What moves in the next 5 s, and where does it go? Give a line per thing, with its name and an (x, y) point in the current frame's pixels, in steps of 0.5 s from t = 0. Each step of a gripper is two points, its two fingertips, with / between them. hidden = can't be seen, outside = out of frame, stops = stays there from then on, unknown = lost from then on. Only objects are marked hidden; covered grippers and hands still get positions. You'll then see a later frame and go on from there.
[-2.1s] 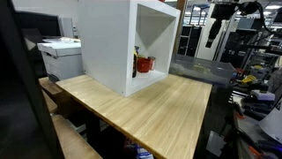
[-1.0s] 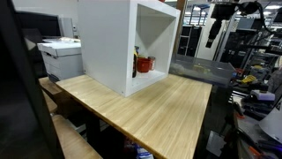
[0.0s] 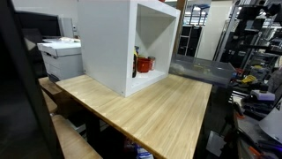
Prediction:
gripper: (234, 43)/(233, 44) (236, 34)/(233, 34) (228, 25)/(224, 25) (223, 24)/(218, 23) (217, 21)/(212, 20) (203, 30)/(198, 29) (198, 38)/(193, 37) (196, 43)/(190, 41) (190, 51)/(184, 49) (185, 54)/(177, 52) (184, 55)/(176, 54)

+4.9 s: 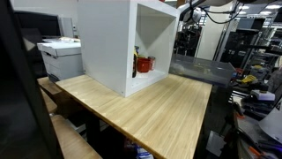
gripper: (183, 55)/(176, 54) (187, 54)/(178, 55) (185, 53)/(175, 54) (182, 55)/(173, 56) (178, 66)/(169, 67) (178, 67)/(169, 69) (177, 68)/(169, 70) (183, 70)/(175, 71) (192, 68)/(184, 70) (200, 58)/(191, 60) (201, 55)/(192, 58)

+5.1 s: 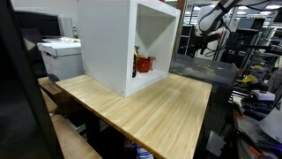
gripper: (201, 55)/(193, 58) (204, 53)/(196, 56) (204, 50)/(196, 53) (211, 41)/(202, 45) (212, 36)/(205, 40) (204, 32)/(199, 36) (200, 38)/(197, 37) (202, 40)/(196, 38) (201, 41)/(194, 40) (199, 44)/(192, 43) (196, 48)/(188, 47)

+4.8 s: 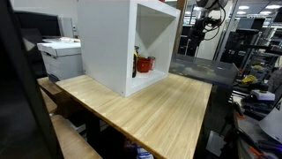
gripper: (198, 46)/(190, 45) (190, 53)/(183, 52) (189, 55)/(181, 55) (189, 55)/(181, 55) (186, 59)/(178, 58) (185, 59)/(178, 58) (188, 63)/(180, 62) (188, 68)/(180, 66) (189, 68)/(180, 66) (189, 69)/(180, 67) (187, 70)/(180, 68)

